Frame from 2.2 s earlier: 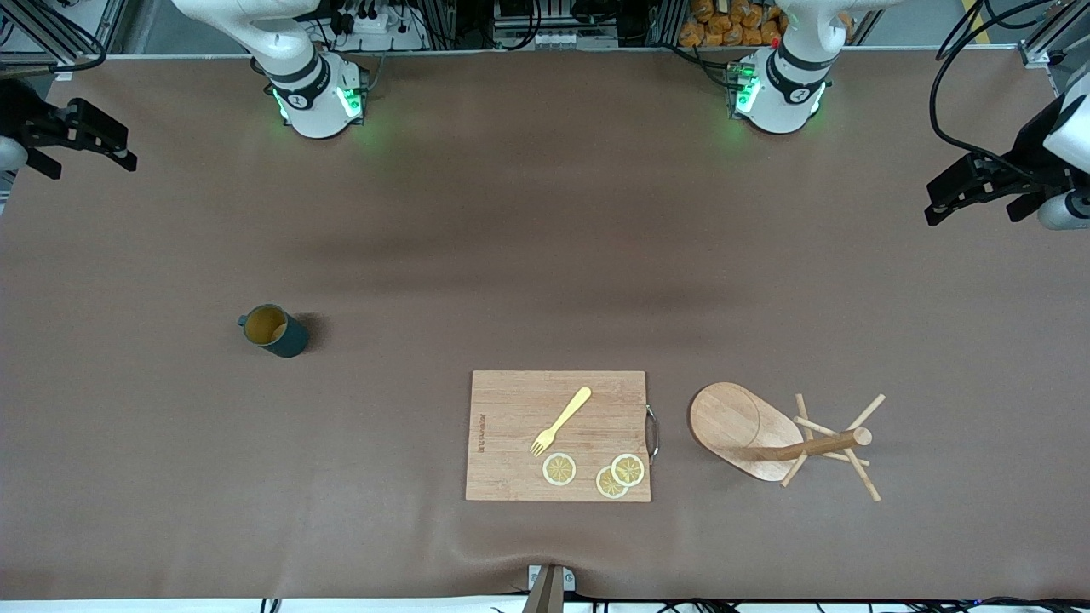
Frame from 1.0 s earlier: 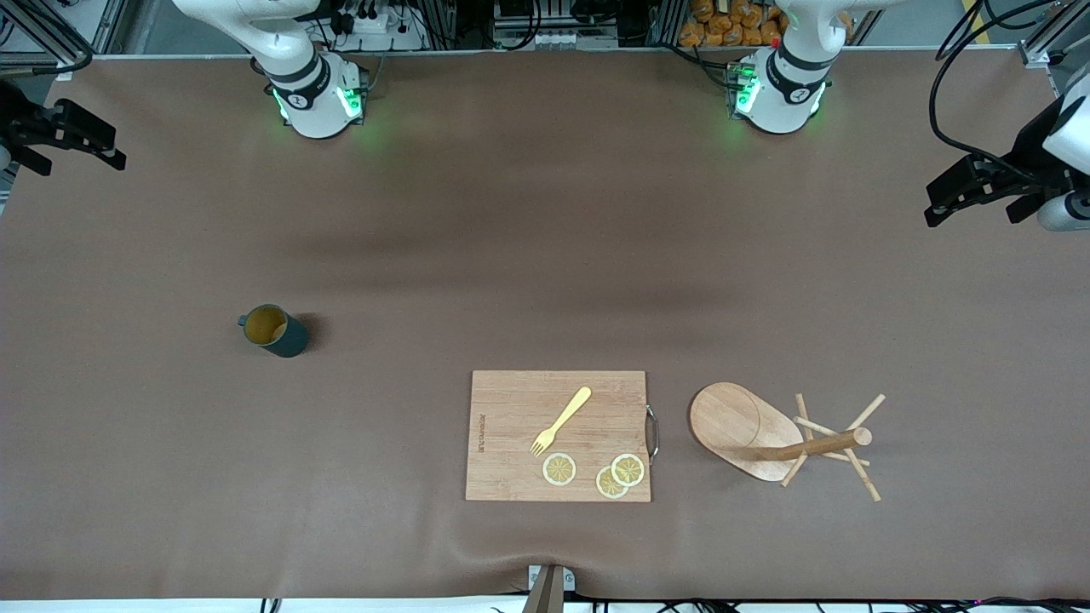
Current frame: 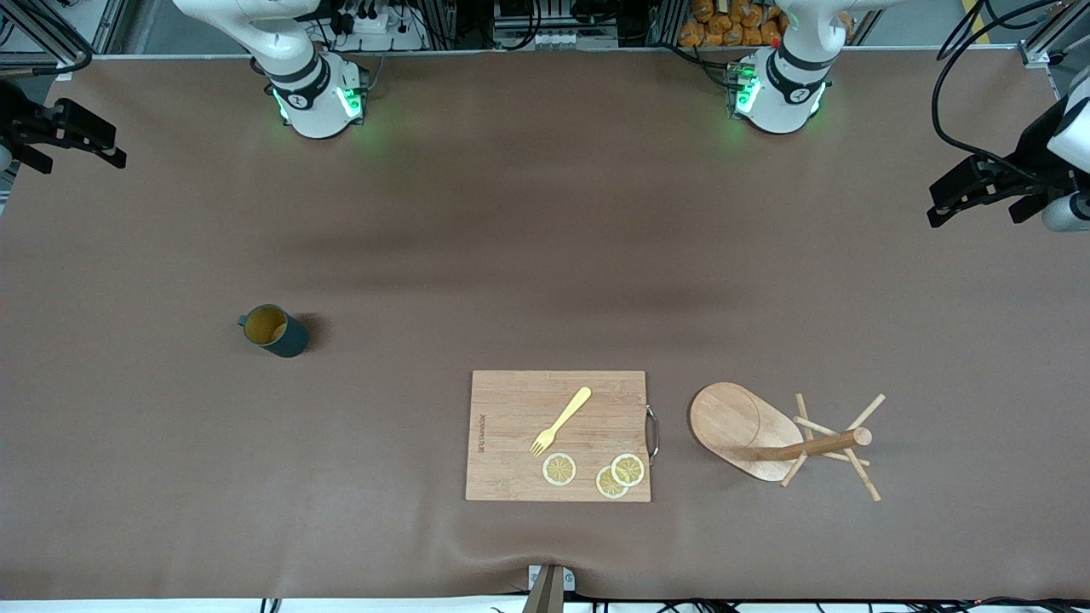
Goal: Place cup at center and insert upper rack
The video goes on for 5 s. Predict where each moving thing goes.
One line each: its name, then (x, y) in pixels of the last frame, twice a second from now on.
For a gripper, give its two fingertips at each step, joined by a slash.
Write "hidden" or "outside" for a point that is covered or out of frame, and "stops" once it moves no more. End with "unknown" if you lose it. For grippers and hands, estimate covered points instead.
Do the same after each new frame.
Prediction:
robot's left gripper: (934, 221)/(1009, 217) (933, 221)/(1009, 217) (933, 221)/(1008, 217) (930, 221)/(1005, 217) (930, 221)/(1006, 217) (922, 233)/(997, 230) stops
robot's right gripper: (53, 167)/(121, 162) (84, 171)/(113, 170) (72, 172)/(124, 171) (58, 178)/(125, 176) (76, 204)/(141, 205) (138, 256)/(196, 268) (217, 325)/(259, 349) (250, 325)/(285, 354) (264, 327)/(296, 356) (278, 335)/(292, 348) (287, 344)/(288, 345)

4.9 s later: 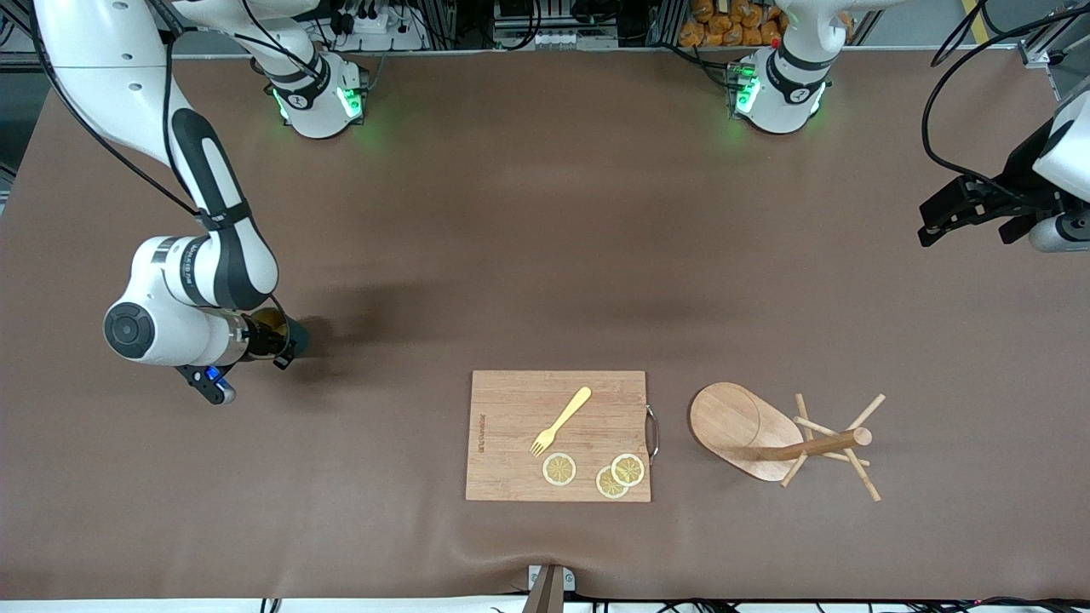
dark teal cup: (276, 332) (307, 325) (428, 291) (504, 270) (562, 254) (611, 240) stops
robot's left gripper: (924, 241)/(999, 237) (926, 241)/(1000, 238) (926, 242)/(1001, 239) (925, 241)/(999, 238) (919, 239)/(992, 236) (885, 257)/(955, 257) (851, 264)/(919, 267) (834, 261)/(902, 263) (782, 256)/(845, 242) (683, 243)/(734, 211) (592, 248)/(616, 201)
robot's right gripper: (287, 342)/(289, 344) (308, 340)/(309, 341) (442, 295)/(444, 297) (548, 240)/(551, 241) (620, 231)/(622, 232) (628, 239)/(630, 240) (620, 233)/(641, 244) (615, 232)/(656, 252) (532, 248)/(584, 264) (332, 232)/(389, 238) (144, 180)/(205, 178)

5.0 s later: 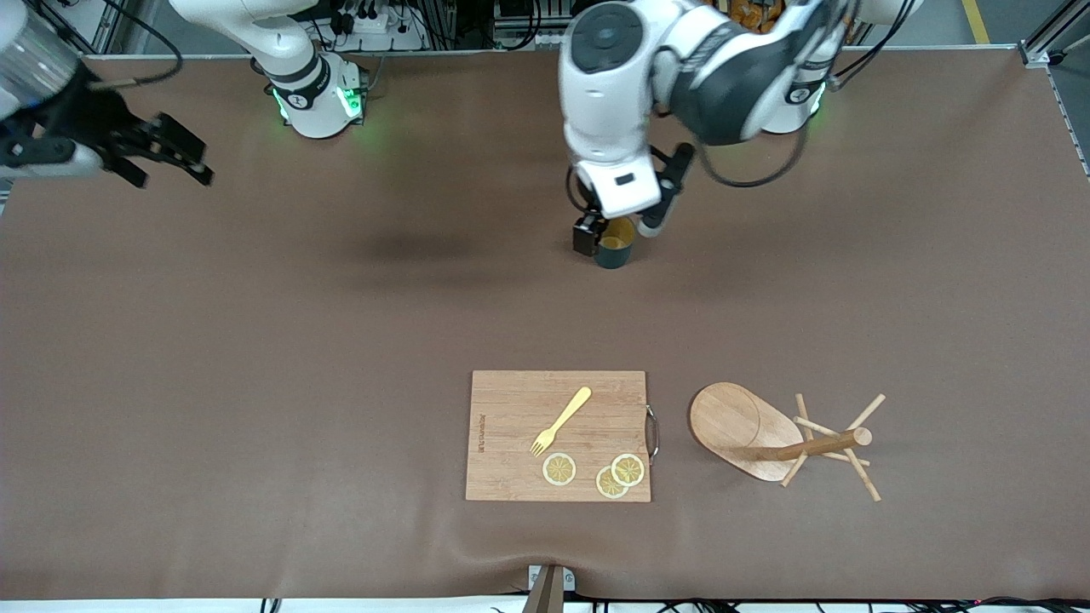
robot's left gripper: (592, 248)/(617, 201) (552, 238)/(563, 195) (553, 235)/(558, 195) (573, 241)/(575, 201) (570, 249)/(573, 210) (568, 255)/(572, 221) (582, 258)/(584, 227) (585, 252)/(586, 237) (582, 250)/(583, 242) (566, 249)/(567, 240) (567, 243)/(569, 233)
robot's right gripper: (145, 181)/(206, 178) (103, 147)/(167, 149) (85, 160)/(151, 165) (84, 159)/(150, 164) (86, 160)/(152, 166) (87, 161)/(153, 167) (87, 161)/(153, 167) (86, 161)/(153, 166) (85, 159)/(151, 165) (75, 158)/(141, 165) (69, 158)/(135, 166)

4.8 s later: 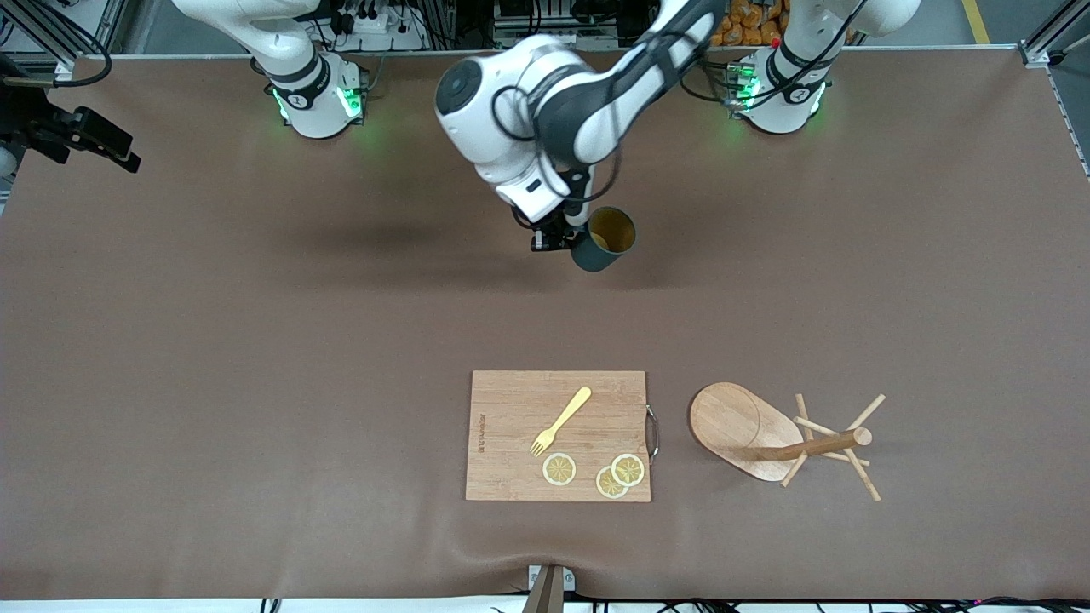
dark teal cup: (603, 240) (617, 248) (630, 257) (643, 269) (662, 283) (697, 315) (722, 351) (749, 376) (756, 390) (768, 404) (778, 415)
robot's left gripper: (565, 244)/(567, 234) (572, 247)/(573, 236) (590, 253)/(590, 240) (607, 264)/(607, 250) (631, 276)/(630, 261) (693, 313)/(691, 296) (722, 356)/(719, 339) (758, 375)/(756, 360) (756, 388)/(754, 373) (775, 400)/(772, 385) (791, 414)/(788, 400)

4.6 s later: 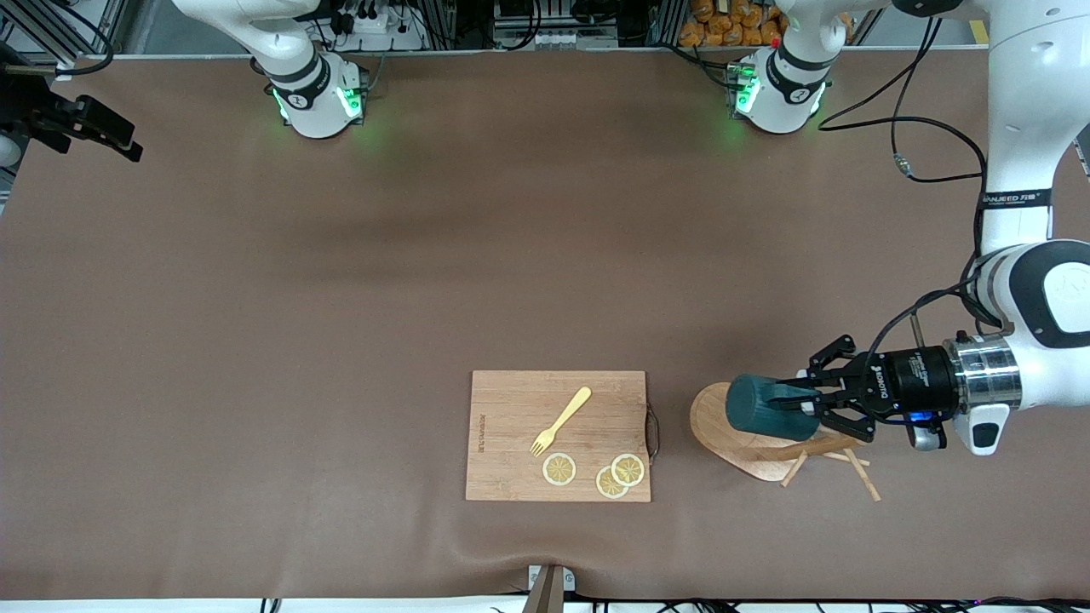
dark teal cup: (772, 407) (779, 417) (787, 426) stops
robot's left gripper: (779, 403)/(777, 389) (795, 417)/(792, 403) (799, 424)/(795, 410) (804, 428)/(800, 414) (806, 430)/(801, 417) (810, 432)/(805, 417) (835, 455)/(814, 398) (887, 439)/(858, 376) (870, 388)/(859, 333) (866, 314)/(892, 277) (923, 257)/(982, 240)

